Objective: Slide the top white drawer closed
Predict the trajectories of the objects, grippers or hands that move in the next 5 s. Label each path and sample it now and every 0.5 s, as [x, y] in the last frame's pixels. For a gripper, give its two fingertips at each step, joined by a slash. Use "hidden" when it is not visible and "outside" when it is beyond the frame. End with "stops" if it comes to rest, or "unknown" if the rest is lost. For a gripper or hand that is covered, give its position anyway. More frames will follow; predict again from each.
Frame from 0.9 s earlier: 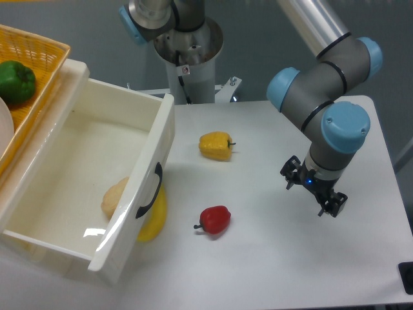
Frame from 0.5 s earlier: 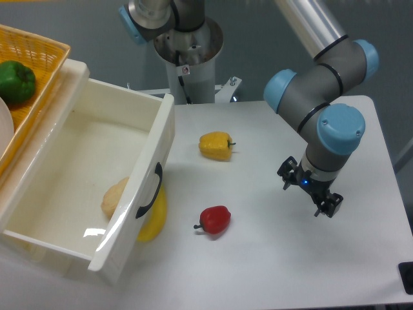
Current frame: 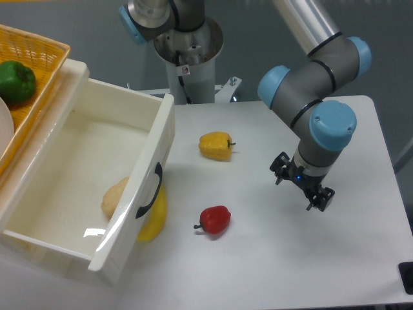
white drawer with black handle: [90, 176] [90, 176] [90, 176] [90, 176] [90, 176] [90, 176] [90, 176] [90, 176] [90, 176] [89, 175] [82, 172]
gripper: [309, 205]/[281, 182] [301, 207]/[271, 186] [267, 223]/[249, 213] [248, 226]/[245, 224] [248, 221]/[248, 221] [210, 209]/[210, 209] [182, 202]/[182, 202] [172, 199]/[172, 199] [164, 198]/[164, 198] [159, 194]/[159, 194] [153, 191]/[153, 191]

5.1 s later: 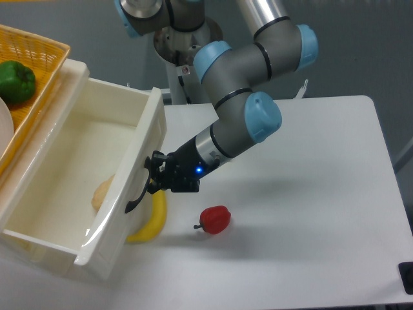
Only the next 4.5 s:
white drawer with black handle: [81, 172] [70, 169] [58, 165] [47, 162] [34, 159] [25, 157] [18, 155] stops
gripper: [151, 190]/[151, 190] [140, 186]/[140, 186] [128, 182]/[128, 182] [114, 179]/[114, 179] [101, 177]/[101, 177] [92, 175]/[92, 175] [83, 175]/[83, 175] [107, 180]/[105, 178] [219, 202]/[204, 196] [289, 193]/[264, 189]

